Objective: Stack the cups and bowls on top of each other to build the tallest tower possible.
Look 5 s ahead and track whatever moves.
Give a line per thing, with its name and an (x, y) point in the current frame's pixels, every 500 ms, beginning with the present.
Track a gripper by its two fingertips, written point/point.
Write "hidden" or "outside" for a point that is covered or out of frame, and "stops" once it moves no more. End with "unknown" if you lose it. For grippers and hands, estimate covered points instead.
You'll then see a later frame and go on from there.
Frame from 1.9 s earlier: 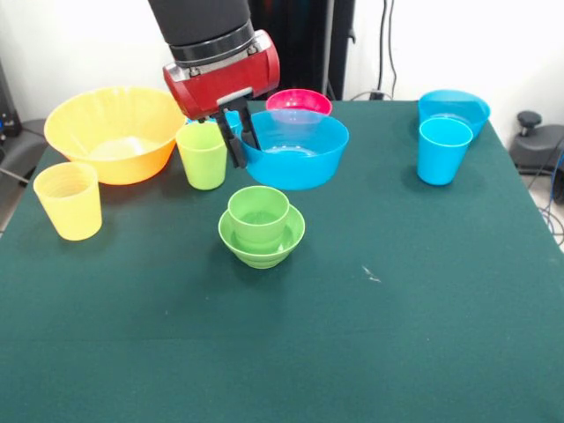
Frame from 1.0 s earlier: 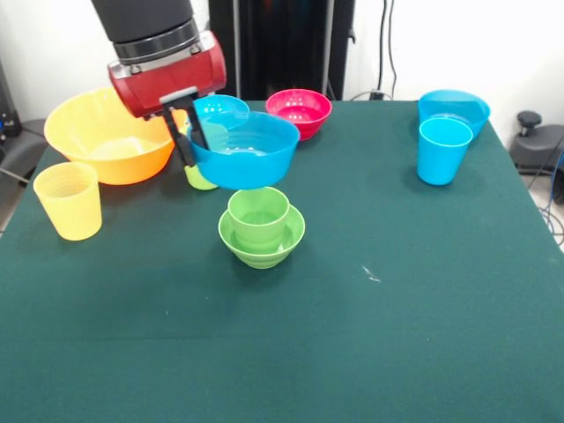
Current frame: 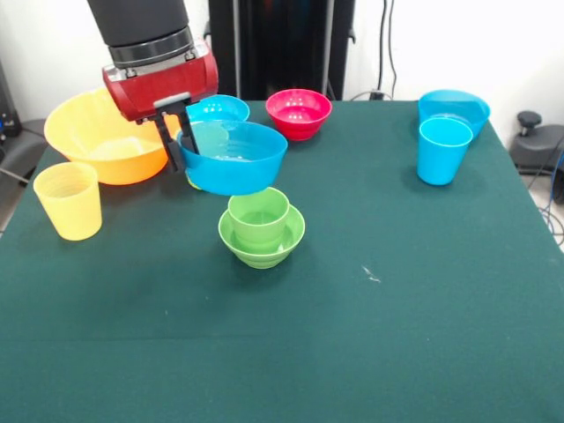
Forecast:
translucent blue bowl: (233, 158) (248, 161) (259, 167) (268, 175) (272, 179) (266, 180) (262, 181) (264, 182) (273, 182) (307, 174) (303, 167)
green cup: (259, 221) (259, 221) (259, 221) (259, 221) (259, 221) (259, 221) (259, 221) (259, 221) (259, 221) (267, 216) (270, 214)
gripper: (194, 167)/(194, 167) (210, 171)/(210, 171) (224, 178)/(224, 178) (233, 188)/(233, 188) (239, 190)/(239, 190) (235, 192)/(235, 192) (228, 192)/(228, 192) (230, 193)/(230, 193) (241, 194)/(241, 194) (273, 188)/(273, 188) (269, 183)/(269, 183)

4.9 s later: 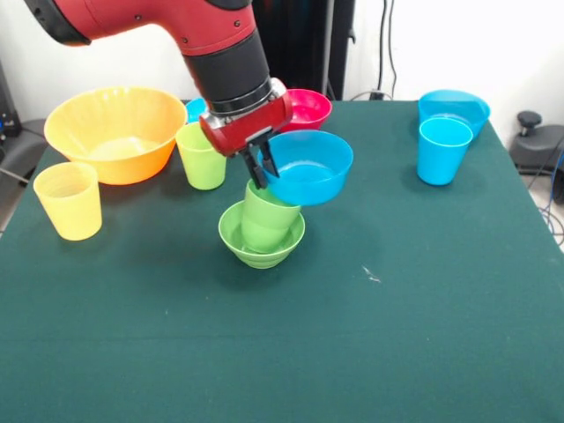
translucent blue bowl: (305, 167) (296, 166) (285, 164) (279, 168) (275, 169) (273, 169) (268, 171) (265, 172) (261, 174) stops
green cup: (271, 214) (268, 214) (264, 215) (261, 219) stops
gripper: (272, 183)/(272, 183) (260, 181)/(260, 181) (252, 180)/(252, 180) (245, 179)/(245, 179) (243, 183)/(243, 183) (239, 183)/(239, 183) (234, 185)/(234, 185) (231, 187)/(231, 187) (227, 189)/(227, 189) (223, 191)/(223, 191) (228, 191)/(228, 191)

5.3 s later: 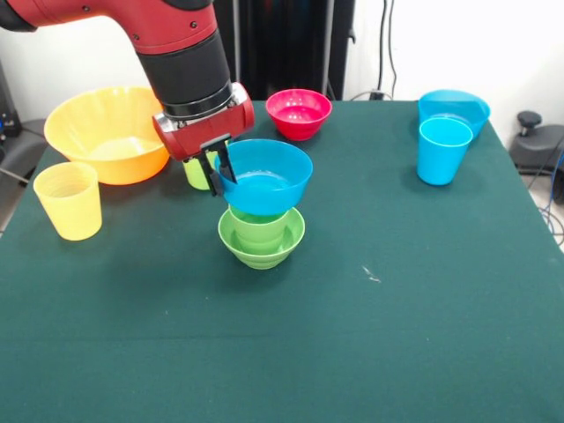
gripper: (229, 191)/(229, 191) (239, 187)/(219, 196) (245, 184)/(214, 198) (245, 183)/(214, 197) (242, 163)/(211, 178) (241, 163)/(210, 177) (243, 164)/(212, 178) (247, 167)/(217, 181) (257, 175)/(228, 190) (263, 181)/(233, 196) (265, 182)/(236, 197)

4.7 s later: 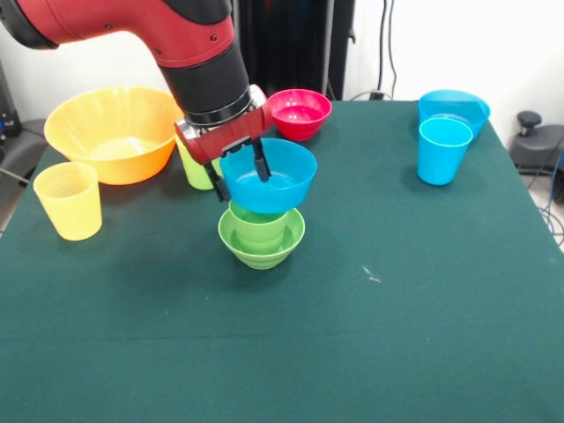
translucent blue bowl: (268, 176) (274, 174) (279, 169) (283, 170) (275, 178) (264, 185) (258, 189) (261, 188) (266, 186) (265, 185) (259, 185)
gripper: (264, 181)/(235, 196) (265, 182)/(236, 197) (250, 190)/(250, 190) (251, 191)/(251, 191) (245, 195)/(245, 195) (226, 207)/(226, 207) (221, 209)/(221, 209) (225, 207)/(225, 207) (231, 205)/(231, 205) (230, 204)/(230, 204) (223, 204)/(223, 204)

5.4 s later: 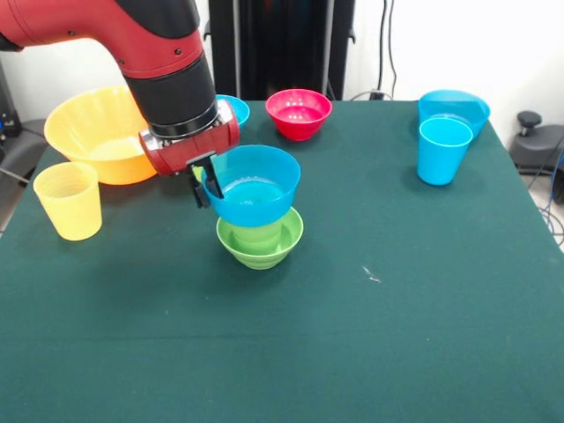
gripper: (216, 203)/(216, 203) (230, 197)/(199, 210) (232, 196)/(202, 210) (231, 193)/(201, 206) (206, 174)/(174, 187) (188, 111)/(152, 124) (195, 72)/(156, 85) (197, 103)/(162, 117) (201, 146)/(169, 160) (217, 158)/(187, 173) (209, 164)/(209, 164)

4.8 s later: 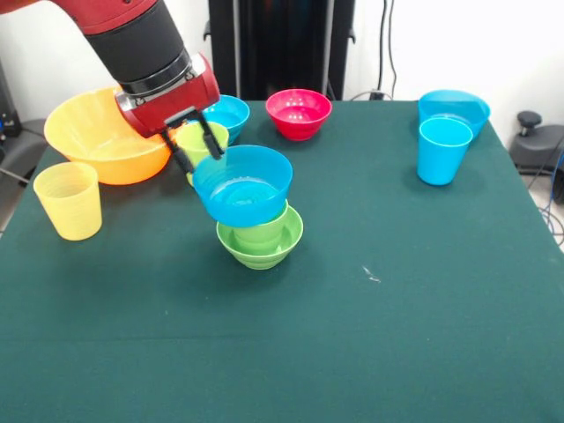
gripper: (216, 160)/(203, 167) (209, 164)/(209, 164) (209, 164)/(209, 164) (210, 162)/(210, 162) (207, 151)/(207, 151) (184, 154)/(184, 154) (155, 164)/(155, 164) (153, 165)/(153, 165) (150, 170)/(150, 170) (145, 181)/(145, 181) (159, 186)/(159, 186)

